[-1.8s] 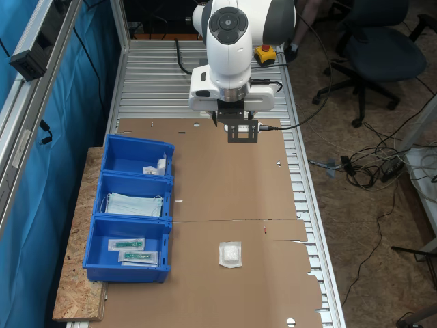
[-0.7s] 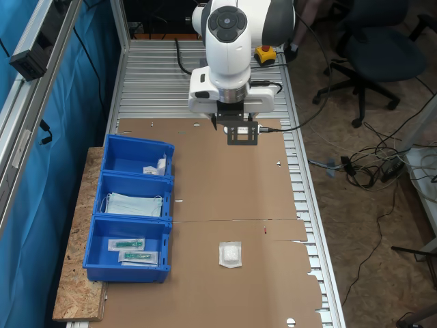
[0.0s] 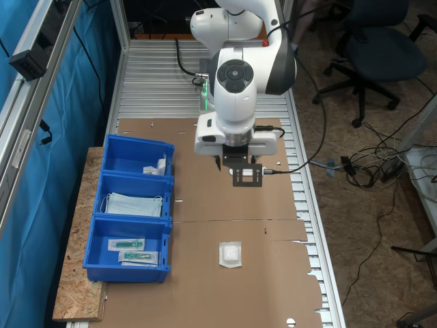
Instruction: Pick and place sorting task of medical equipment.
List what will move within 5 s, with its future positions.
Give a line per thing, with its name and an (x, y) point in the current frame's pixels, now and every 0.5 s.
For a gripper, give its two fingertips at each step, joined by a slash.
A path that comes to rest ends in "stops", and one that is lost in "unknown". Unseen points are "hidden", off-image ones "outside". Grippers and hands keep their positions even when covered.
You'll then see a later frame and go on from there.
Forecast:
robot gripper: (219, 170)/(253, 171) (216, 199)/(247, 200) (213, 225)/(242, 228) (214, 243)/(243, 245) (219, 254)/(248, 256) (221, 257)/(250, 259) (221, 257)/(250, 259) (221, 258)/(250, 260) (223, 258)/(248, 260) (228, 259)/(242, 259) (232, 254)/(235, 254)

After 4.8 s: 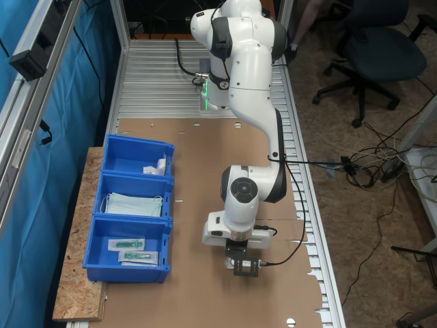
white gauze packet: (234, 256) (231, 244) (229, 232) hidden hidden (136, 148) (133, 146) (132, 146) (139, 157) (140, 161) (140, 164)
robot gripper: (233, 259)/(236, 259) (231, 246)/(234, 247) (229, 234)/(232, 234) (204, 190)/(208, 191) (160, 158)/(163, 159) (138, 147)/(140, 149) (131, 144)/(133, 146) (130, 143)/(132, 146) (123, 137)/(140, 152) (141, 135)/(165, 148) (165, 134)/(193, 142)

